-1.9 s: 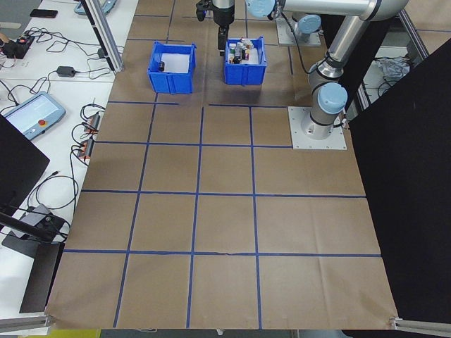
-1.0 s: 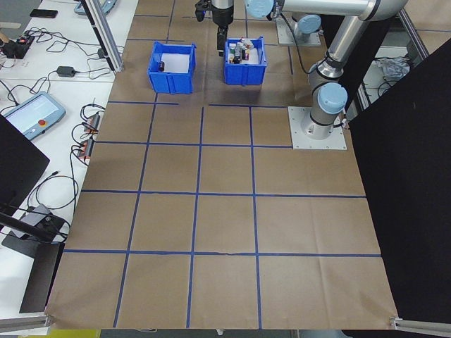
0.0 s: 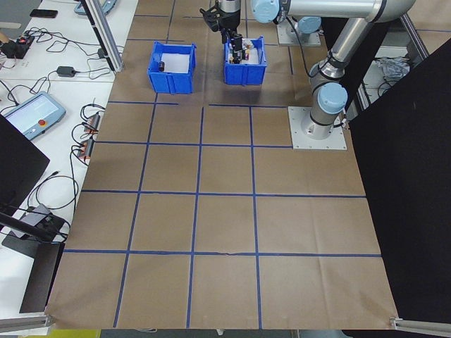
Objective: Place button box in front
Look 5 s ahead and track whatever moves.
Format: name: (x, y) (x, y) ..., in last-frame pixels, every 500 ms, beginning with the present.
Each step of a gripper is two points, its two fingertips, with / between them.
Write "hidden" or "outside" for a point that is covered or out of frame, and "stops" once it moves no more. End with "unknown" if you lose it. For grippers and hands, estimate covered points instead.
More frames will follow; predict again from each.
blue bin with white liner: (172, 68) (172, 68) (172, 68) (172, 68) (172, 68) (172, 68) (172, 68) (172, 68) (172, 68) (169, 54) (165, 38)
left gripper: outside outside outside (171, 19)/(190, 23) (176, 34)/(195, 37) (181, 48)/(200, 51) (184, 60)/(203, 62) (183, 63)/(200, 65) (187, 62)/(194, 63) (185, 47)/(191, 48) (182, 30)/(188, 31)
right gripper: (238, 56)/(227, 44) (258, 47)/(239, 40) (267, 47)/(248, 43) (276, 49)/(256, 46) (275, 50)/(256, 49) (274, 52)/(255, 51) (274, 55)/(255, 53) (274, 58)/(256, 56) (268, 57)/(260, 56) (264, 56)/(258, 55) (261, 54)/(255, 53)

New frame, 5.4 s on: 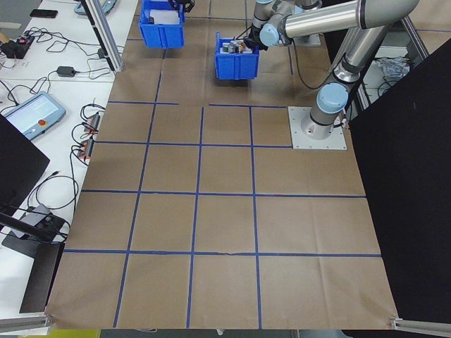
blue bin filled with buttons: (237, 57) (216, 56) (196, 55) (180, 53) (172, 53) (171, 57) stops
blue bin with white liner: (162, 23) (172, 14) (184, 5) (203, 2) (213, 2) (211, 3) (214, 7) (220, 12) (227, 17) (232, 26) (238, 36)
left gripper: (180, 15)/(185, 15) outside outside outside outside outside outside outside (242, 11)/(247, 11) (247, 19)/(251, 19) (253, 28)/(257, 29)
right gripper: (258, 52)/(253, 51) (239, 51)/(234, 50) (220, 50)/(215, 49) (202, 49)/(197, 48) (192, 49)/(187, 49) (191, 52)/(186, 51) (194, 53)/(186, 50) (199, 53)/(186, 46) (204, 52)/(187, 42) (211, 54)/(200, 44) (218, 56)/(216, 47)

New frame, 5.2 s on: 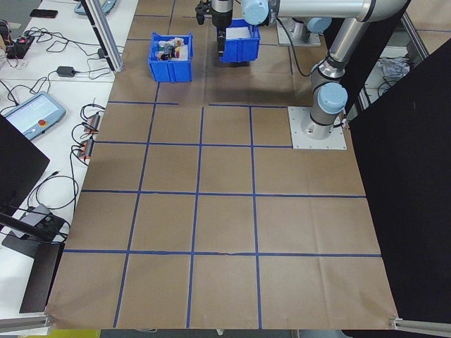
blue bin with white liner: (240, 39) (238, 46) (238, 53) (238, 57) stops
left gripper: (254, 32)/(259, 32) (253, 39)/(258, 40) (252, 47)/(257, 47) (253, 50)/(258, 50) outside outside outside outside outside outside outside
right gripper: (221, 56)/(221, 48) (220, 57)/(221, 49) (220, 58)/(222, 50) (224, 63)/(226, 54) (226, 65)/(228, 55) (227, 66)/(229, 56) (228, 66)/(230, 56) (227, 65)/(229, 55) (226, 63)/(228, 54) (225, 61)/(228, 52) (225, 59)/(228, 50)

